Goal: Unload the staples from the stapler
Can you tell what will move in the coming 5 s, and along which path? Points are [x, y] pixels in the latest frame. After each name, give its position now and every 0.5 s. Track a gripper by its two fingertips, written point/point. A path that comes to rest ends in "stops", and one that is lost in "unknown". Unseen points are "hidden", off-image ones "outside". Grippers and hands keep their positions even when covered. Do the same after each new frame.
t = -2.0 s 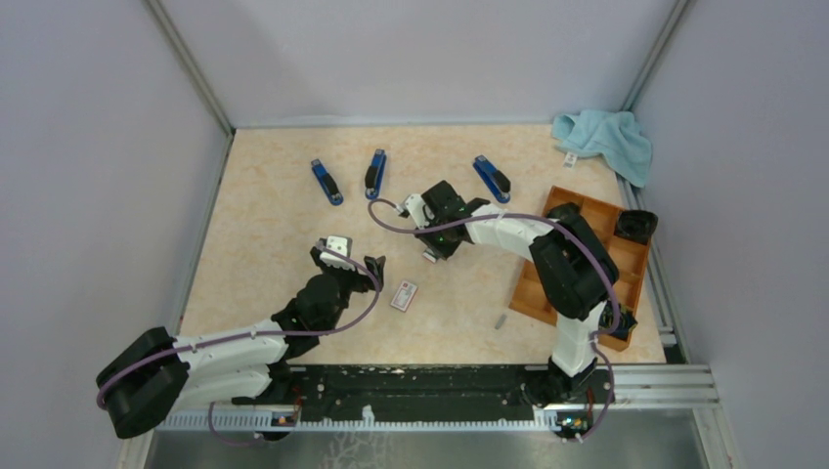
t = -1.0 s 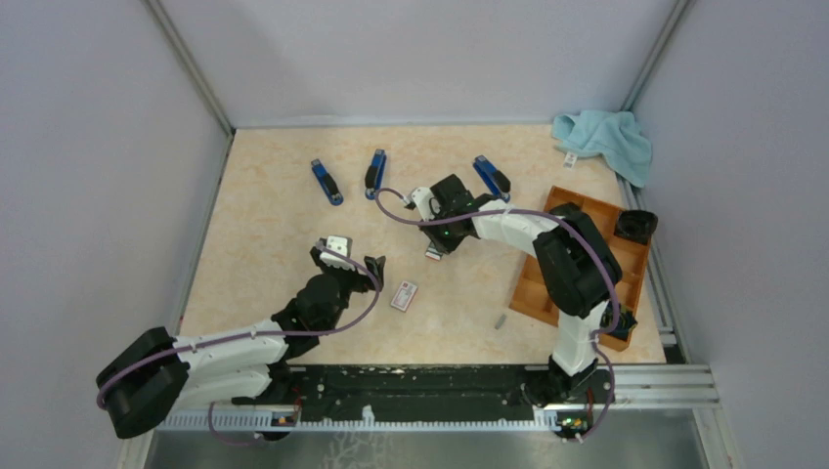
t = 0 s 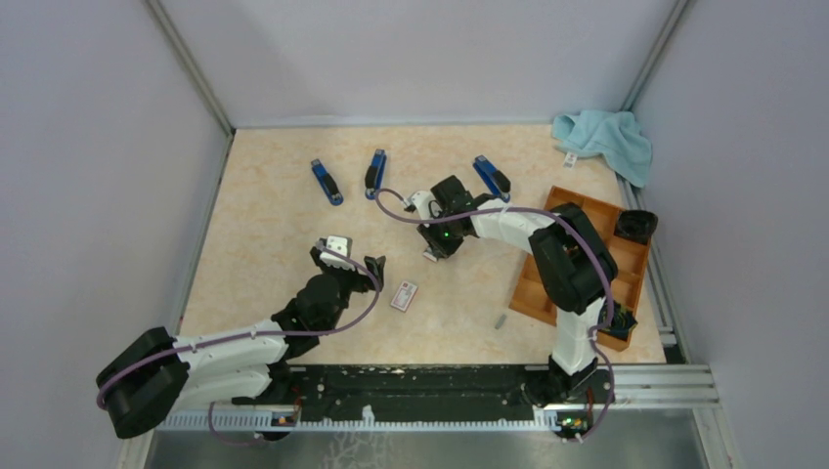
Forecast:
silver strip of staples: hidden hidden hidden hidden hidden hidden [430, 242] [426, 240] [440, 240] [474, 245] [479, 251]
robot's left gripper: [348, 250]/[382, 255] [348, 250]/[382, 255] [348, 250]/[382, 255] [348, 250]/[382, 255] [348, 250]/[382, 255] [348, 250]/[382, 255] [348, 250]/[382, 255] [353, 252]/[384, 257] [382, 255]/[410, 258] [393, 265]/[413, 266] [410, 257]/[410, 257]
robot's right gripper: [436, 256]/[438, 253] [434, 255]/[436, 252] [433, 253]/[435, 251] [434, 253]/[436, 251] [435, 256]/[436, 254] [436, 254]/[437, 254] [435, 247]/[435, 246] [430, 245]/[430, 245] [446, 244]/[447, 243] [479, 255]/[481, 253] [460, 225]/[461, 224]

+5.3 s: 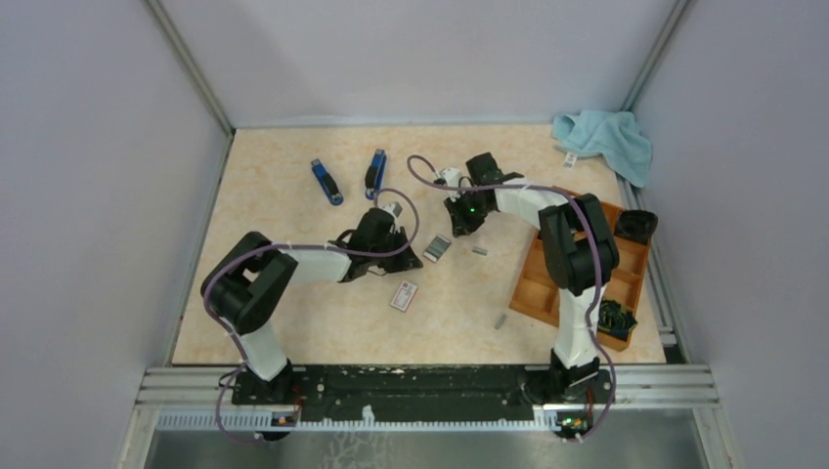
robot's left gripper: [420, 264]/[420, 264] [416, 258]/[416, 258] [391, 259]/[398, 258] [379, 244]/[393, 248] [354, 234]/[378, 240] stops
robot's right gripper: [453, 235]/[454, 235] [438, 246]/[439, 246] [437, 246]/[439, 245] [429, 248]/[443, 239] [422, 252]/[436, 242] [422, 252]/[435, 242] [420, 253]/[435, 242] [421, 253]/[433, 243] [422, 251]/[432, 243] [427, 243]/[436, 235] [416, 250]/[421, 245]

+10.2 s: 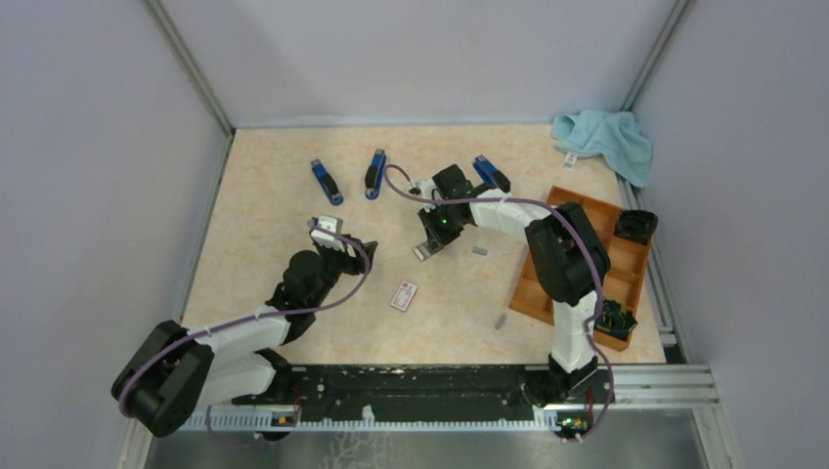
silver strip of staples: [431, 246] [430, 245] [430, 243] [427, 242] [420, 241] [412, 239] [405, 239] [401, 243] [399, 245] stops
robot's left gripper: [350, 235]/[375, 241] [350, 235]/[375, 241] [351, 233]/[375, 239] [351, 233]/[375, 239] [351, 233]/[375, 239] [361, 231]/[388, 241] [369, 238]/[378, 238] [390, 240]/[392, 237] stops
robot's right gripper: [431, 248]/[433, 247] [431, 247]/[433, 245] [429, 243]/[431, 241] [426, 245]/[428, 244] [426, 247]/[428, 245] [420, 242]/[422, 240] [405, 239]/[406, 238] [400, 243]/[401, 242] stops

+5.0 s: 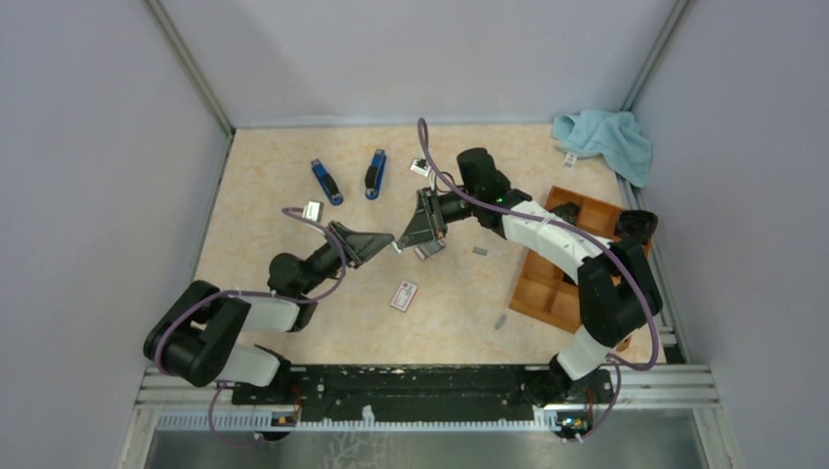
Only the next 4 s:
silver strip of staples: [396, 247] [396, 249] [394, 251] [403, 246] [419, 243] [420, 242] [420, 240] [425, 238] [431, 235]
robot's left gripper: [393, 236]/[392, 235] [394, 237]/[394, 237] [387, 243]/[387, 242] [401, 234]/[401, 234] [414, 235]/[414, 234] [413, 234]/[413, 234] [413, 233]/[414, 233] [414, 232]/[415, 231] [396, 238]/[403, 232]
robot's right gripper: [397, 244]/[398, 244] [397, 245]/[398, 244] [409, 247]/[414, 237] [428, 255]/[429, 232] [426, 253]/[431, 229] [420, 249]/[426, 230] [418, 248]/[422, 236] [418, 242]/[420, 238] [425, 245]/[427, 241]

